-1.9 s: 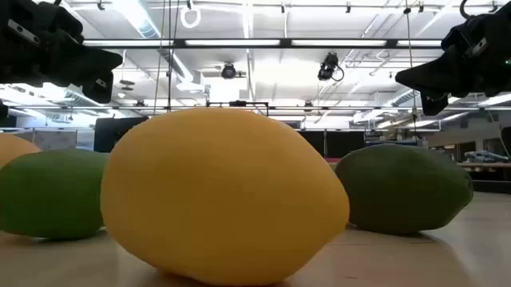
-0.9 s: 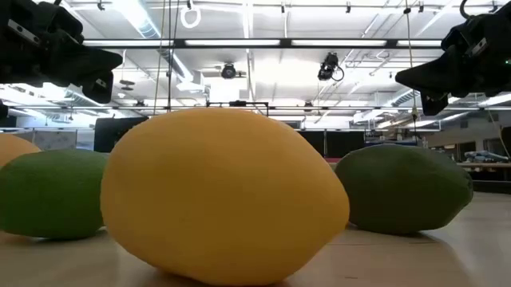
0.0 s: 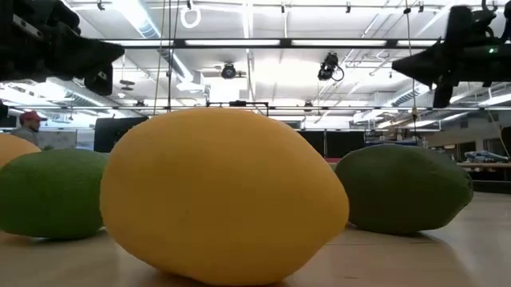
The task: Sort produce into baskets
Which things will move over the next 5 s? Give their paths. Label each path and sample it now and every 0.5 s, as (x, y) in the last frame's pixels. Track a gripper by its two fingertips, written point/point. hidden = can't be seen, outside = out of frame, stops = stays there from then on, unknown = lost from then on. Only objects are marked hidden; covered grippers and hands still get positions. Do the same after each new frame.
robot's left gripper: (122, 48)/(122, 48) (135, 49)/(135, 49) (152, 87)/(152, 87) (161, 96)/(161, 96) (163, 101)/(163, 101) (166, 93)/(166, 92) (184, 94)/(184, 92) (198, 92)/(197, 87) (199, 92)/(198, 87) (195, 102)/(194, 95) (187, 109)/(183, 101)
robot's right gripper: (391, 66)/(392, 68) (377, 83)/(376, 94) (377, 92)/(363, 101) (403, 146)/(383, 149) (420, 203)/(396, 198) (393, 150)/(385, 152) outside outside outside (327, 104)/(334, 117) (308, 165)/(327, 178)

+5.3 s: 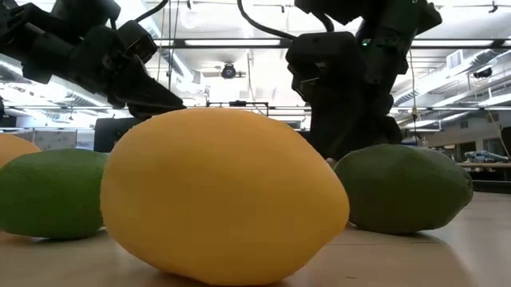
olive green lime: hidden hidden hidden hidden hidden hidden hidden hidden (327, 28) (332, 27) (339, 27)
robot's left gripper: (187, 111)/(182, 105) (181, 124)/(178, 119) (188, 114)/(185, 107) (204, 106)/(201, 96) (228, 124)/(221, 114) (206, 149)/(203, 128) (202, 206)/(207, 201) (232, 182)/(235, 176) (312, 65)/(315, 54) (318, 61)/(322, 56) (326, 49)/(333, 42)
robot's right gripper: (316, 176)/(334, 188) (334, 175)/(344, 180) (492, 82)/(495, 92) outside outside outside outside outside (389, 40)/(393, 81) outside/(347, 51) (336, 2)/(336, 46)

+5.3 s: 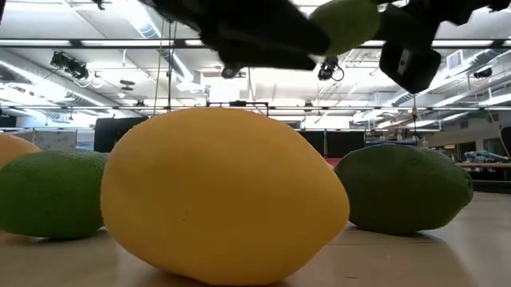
green lime: (57, 194) (57, 194) (57, 194) (49, 192) (81, 188) (227, 99) (291, 53) (329, 22) (394, 22) hidden hidden
robot's left gripper: (313, 69)/(325, 55) (236, 142)/(216, 122) (217, 151)/(179, 126) (129, 183)/(62, 169) (112, 195)/(55, 192) (234, 117)/(231, 112) (337, 11)/(342, 2) (341, 12)/(348, 3) (310, 45)/(305, 29) (364, 67)/(365, 46) (374, 107)/(385, 93)
robot's right gripper: (354, 3)/(350, 26) outside outside outside outside (474, 16)/(461, 61) outside/(346, 18) outside/(312, 37) (408, 22)/(402, 55) outside outside

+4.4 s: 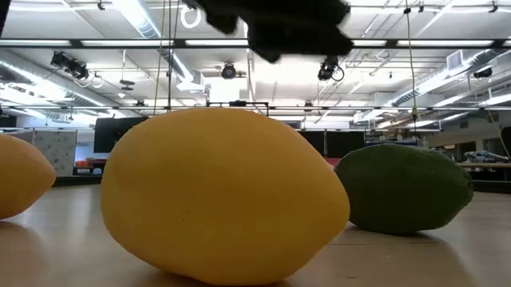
yellow lemon: (224, 196) (224, 196) (243, 196) (262, 197) stops
dark green lime: (402, 189) (402, 189) (420, 157) (438, 126) (450, 92) (454, 76) hidden hidden hidden hidden hidden
robot's left gripper: (351, 52)/(346, 26) (372, 110)/(382, 96) (388, 154)/(400, 157) (387, 168)/(397, 168) (423, 86)/(447, 66) (416, 93)/(443, 67) (325, 130)/(341, 117) (270, 149)/(274, 149) (281, 141)/(291, 137) (271, 146)/(280, 143) (281, 138)/(293, 132)
robot's right gripper: outside outside outside outside (488, 25)/(443, 77) (453, 61)/(426, 90) outside outside outside outside outside

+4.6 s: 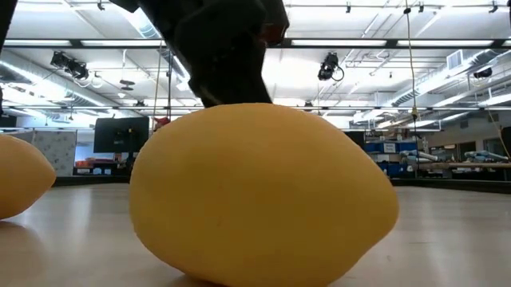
robot's left gripper: (273, 144)/(283, 141) (281, 138)/(294, 132) (281, 138)/(293, 133) (280, 139)/(293, 133) (275, 142)/(279, 145) (253, 124)/(253, 126) (221, 99)/(214, 102) (202, 126)/(203, 129) (209, 144)/(207, 147) (211, 134)/(216, 139) (212, 140)/(216, 146)
robot's right gripper: outside outside outside outside outside (385, 97)/(392, 107) (318, 157)/(328, 161) (306, 175)/(314, 177) (280, 127)/(290, 130) (300, 136)/(316, 138) (254, 119)/(269, 131)

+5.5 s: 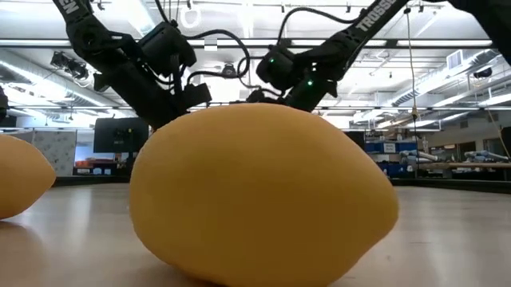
robot's left gripper: (210, 161)/(215, 168) (208, 163)/(213, 169) (207, 164)/(213, 169) (205, 167)/(210, 172) (204, 168)/(209, 173) (198, 168)/(206, 174) (212, 169)/(217, 172) (228, 188)/(232, 191) (253, 193)/(258, 196) (244, 189)/(248, 191) (234, 150)/(236, 147)
robot's right gripper: (242, 164)/(259, 165) (253, 169)/(261, 169) (263, 163)/(269, 163) (282, 120)/(288, 120) (314, 133)/(321, 132) (298, 130)/(314, 133) (246, 136)/(262, 146) (241, 154)/(258, 164) (272, 177)/(288, 180) (305, 148)/(306, 151) (332, 165)/(323, 161)

